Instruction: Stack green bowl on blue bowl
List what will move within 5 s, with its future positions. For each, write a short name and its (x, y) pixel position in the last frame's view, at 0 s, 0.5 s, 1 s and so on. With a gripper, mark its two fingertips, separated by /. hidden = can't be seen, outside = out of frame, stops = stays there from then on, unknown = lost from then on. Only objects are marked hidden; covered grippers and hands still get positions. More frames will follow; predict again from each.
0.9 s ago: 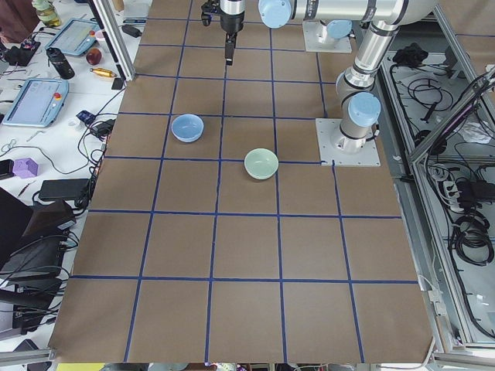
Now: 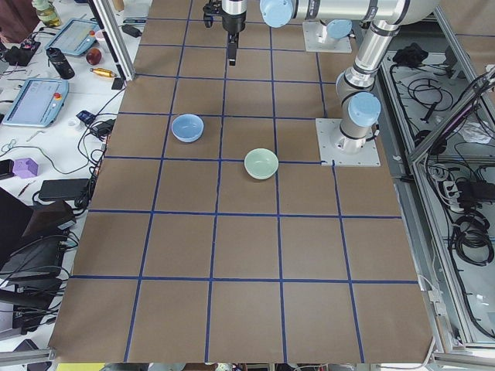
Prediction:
green bowl: (261, 164) (261, 164) (261, 164) (261, 164) (261, 164) (261, 164) (261, 163) (251, 158) (228, 142) (200, 124) (190, 120)
gripper: (232, 66)/(232, 61) (233, 81)/(233, 75) (238, 102)/(238, 96) (246, 133)/(246, 126) (254, 164)/(254, 155) (259, 181)/(259, 174) (259, 180)/(259, 177) (249, 175)/(249, 171) (226, 157)/(226, 154) (196, 139)/(197, 135) (185, 134)/(187, 130)

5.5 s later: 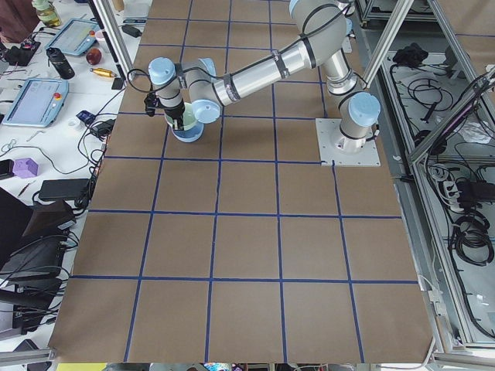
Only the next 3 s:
green bowl: (183, 117) (184, 120) (186, 125) stops
gripper: (178, 131)/(179, 128) (179, 133)/(181, 130) (181, 137)/(182, 133) (193, 111)/(194, 107) (207, 81)/(207, 76) (219, 63)/(219, 58) (225, 62)/(225, 57)

